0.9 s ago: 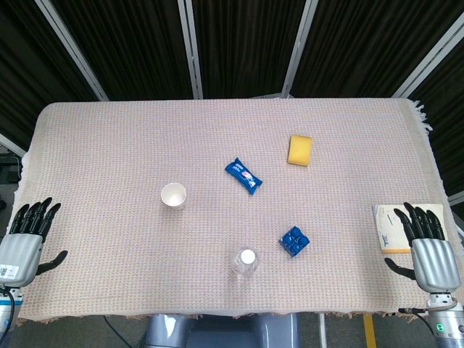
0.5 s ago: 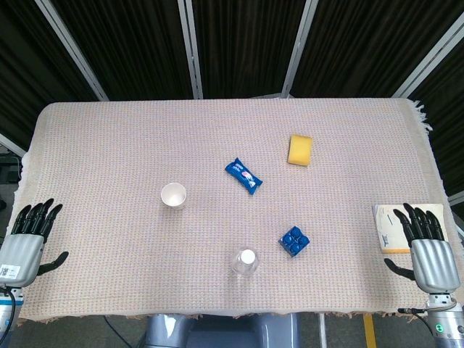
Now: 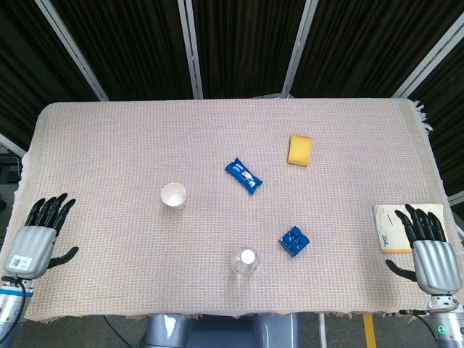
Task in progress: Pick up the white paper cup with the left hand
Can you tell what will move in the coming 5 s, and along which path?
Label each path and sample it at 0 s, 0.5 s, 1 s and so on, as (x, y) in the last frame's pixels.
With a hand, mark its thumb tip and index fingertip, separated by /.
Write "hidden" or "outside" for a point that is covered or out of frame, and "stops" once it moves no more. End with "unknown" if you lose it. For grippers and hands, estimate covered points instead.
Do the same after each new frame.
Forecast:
white paper cup: (174, 196) (174, 196) (174, 196) (174, 196) (173, 200) (180, 205) (167, 209) (163, 209) (163, 209) (163, 212) (166, 213)
left robot hand: (77, 248)/(75, 200) (117, 222)/(124, 178) (154, 214)/(166, 173) (167, 214)/(179, 176) (167, 213)/(173, 182) (179, 217)/(178, 194) (162, 222)/(162, 196) (155, 220)/(157, 182) (165, 223)/(170, 193) (165, 226)/(172, 195) (169, 225)/(175, 197)
right robot hand: (386, 261)/(396, 211) (388, 261)/(398, 211) (391, 259)/(404, 209) (394, 257)/(409, 207) (396, 257)/(412, 207) (392, 259)/(405, 208) (388, 259)/(401, 208) (387, 260)/(399, 209) stops

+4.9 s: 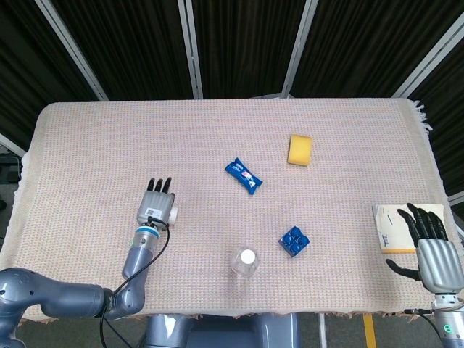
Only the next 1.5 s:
white paper cup: (163, 214) (175, 209) (179, 208) (183, 216)
left robot hand: (166, 227)/(173, 197) (181, 220)/(181, 197) (187, 217)/(183, 196) (190, 225)/(186, 204)

